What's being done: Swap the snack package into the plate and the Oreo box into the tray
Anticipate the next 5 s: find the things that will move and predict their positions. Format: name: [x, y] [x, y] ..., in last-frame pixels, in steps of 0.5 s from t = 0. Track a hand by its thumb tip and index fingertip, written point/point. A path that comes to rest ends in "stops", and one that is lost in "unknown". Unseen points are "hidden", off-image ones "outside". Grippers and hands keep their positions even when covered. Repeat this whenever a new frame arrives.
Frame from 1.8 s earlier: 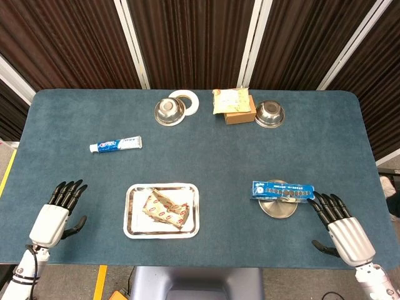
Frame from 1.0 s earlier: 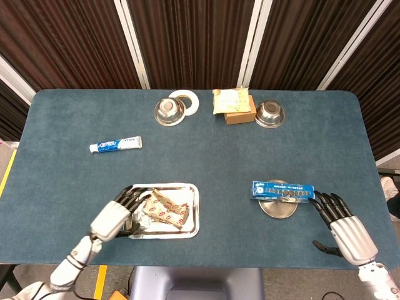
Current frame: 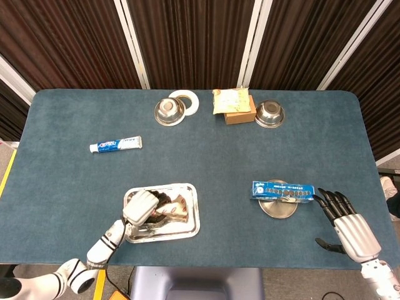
beige and red snack package: [169, 209] [191, 178] [199, 171] stops
blue Oreo box: [283, 192] [283, 192] [283, 192] [283, 192] [283, 192] [284, 192] [264, 209] [242, 228] [233, 230] [233, 226] [233, 226]
left robot hand: [166, 216]/[171, 201] [187, 186]/[193, 170] [191, 183]/[211, 151] [181, 183]/[204, 149] [139, 201]/[152, 170] [119, 201]/[127, 171] [112, 204]/[119, 173] [109, 204]/[115, 174] [106, 203]/[112, 173] [103, 203]/[108, 173] [97, 203]/[102, 172]
right robot hand: [316, 239]/[313, 196] [317, 236]/[314, 193] [317, 232]/[314, 189] [314, 236]/[309, 192] [296, 221]/[287, 181] [290, 205]/[286, 180] [275, 216]/[267, 195] [256, 234]/[245, 214] [250, 237]/[234, 207] [241, 213]/[225, 176] [217, 184]/[208, 147]

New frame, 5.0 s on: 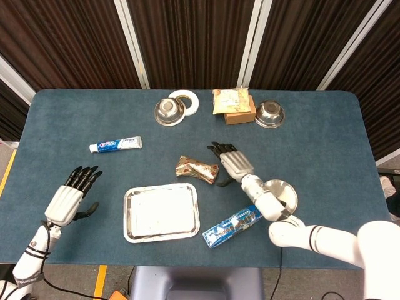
beige and red snack package: [198, 169] [186, 163] [190, 156] [229, 156] [272, 182] [276, 195] stops
blue Oreo box: [233, 226] [233, 226] [233, 226] [233, 226] [233, 226] [233, 226] [233, 226] [233, 226] [233, 226] [235, 226] [202, 214]
left robot hand: [97, 203]/[102, 172] [89, 202]/[93, 170] [89, 202]/[93, 170] [99, 207]/[104, 176] [119, 217]/[128, 187] [133, 222]/[143, 191] [169, 244]/[186, 208] [216, 246]/[230, 211] [229, 243]/[243, 209] [232, 235]/[241, 214] [207, 219]/[202, 210]
right robot hand: [217, 184]/[208, 147] [198, 182]/[191, 156] [201, 174]/[196, 153] [241, 175]/[237, 153] [286, 202]/[281, 180] [297, 223]/[287, 182] [315, 221]/[317, 176] [328, 221]/[334, 173] [334, 220]/[340, 171] [333, 220]/[339, 172] [330, 224]/[334, 175]

